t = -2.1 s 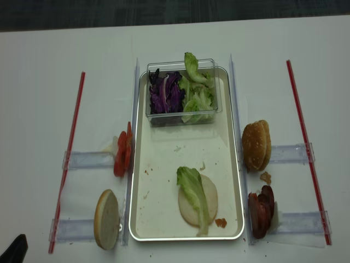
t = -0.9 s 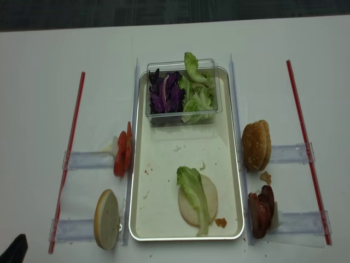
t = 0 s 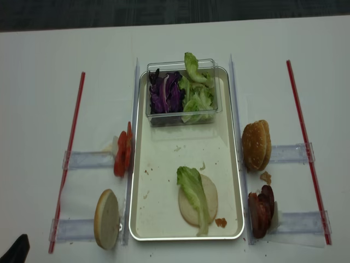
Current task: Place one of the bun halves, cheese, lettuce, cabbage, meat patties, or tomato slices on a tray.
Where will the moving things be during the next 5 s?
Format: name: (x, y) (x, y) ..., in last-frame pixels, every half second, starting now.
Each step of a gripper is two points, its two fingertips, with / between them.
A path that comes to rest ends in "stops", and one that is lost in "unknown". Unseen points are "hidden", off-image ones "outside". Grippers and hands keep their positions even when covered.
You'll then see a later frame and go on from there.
right black gripper: outside outside outside outside outside outside (332, 207)/(349, 208) (327, 203)/(345, 204) (318, 197)/(339, 198) (295, 196)/(315, 196) (267, 197)/(285, 195)

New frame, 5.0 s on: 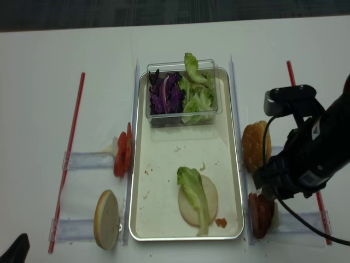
round pink meat slice: (254, 212) (254, 212) (254, 212) (254, 212) (254, 212) (254, 212) (253, 211) (251, 204) (239, 201) (218, 200) (205, 199)
right black gripper: (268, 197)/(286, 195) (262, 200)/(278, 198) (255, 203)/(269, 202) (250, 205)/(262, 204) (251, 205)/(260, 205) (252, 205)/(258, 205) (252, 204)/(256, 204) (249, 197)/(254, 198) (237, 194)/(242, 195) (217, 194)/(221, 197) (204, 193)/(208, 197)

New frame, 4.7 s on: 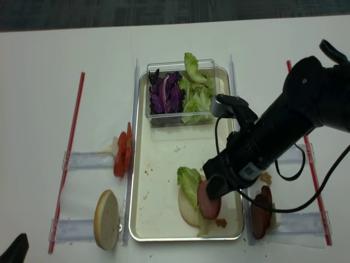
round pink meat slice: (209, 200) (202, 197) (195, 195) (192, 195) (192, 196) (192, 196) (193, 197) (195, 198) stops
right black gripper: (208, 194)/(212, 198) (202, 191)/(205, 196) (196, 189)/(198, 193) (193, 189)/(195, 193) (193, 190)/(195, 194) (192, 190)/(195, 195) (191, 191)/(194, 195) (188, 191)/(203, 196) (191, 189)/(210, 193) (195, 185)/(213, 188) (199, 183)/(217, 184)

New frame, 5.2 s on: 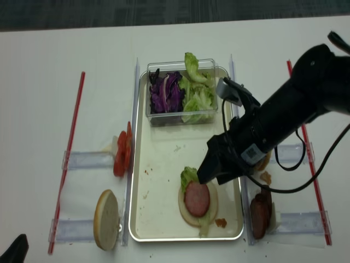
right black gripper: (200, 182)/(219, 184) (215, 175)/(237, 172) (234, 167)/(258, 162) (254, 163)/(278, 158) (264, 159)/(289, 153) (292, 149)/(317, 144) (306, 150)/(332, 146) (316, 154)/(343, 152) (325, 181)/(347, 180) (331, 201)/(349, 201) outside

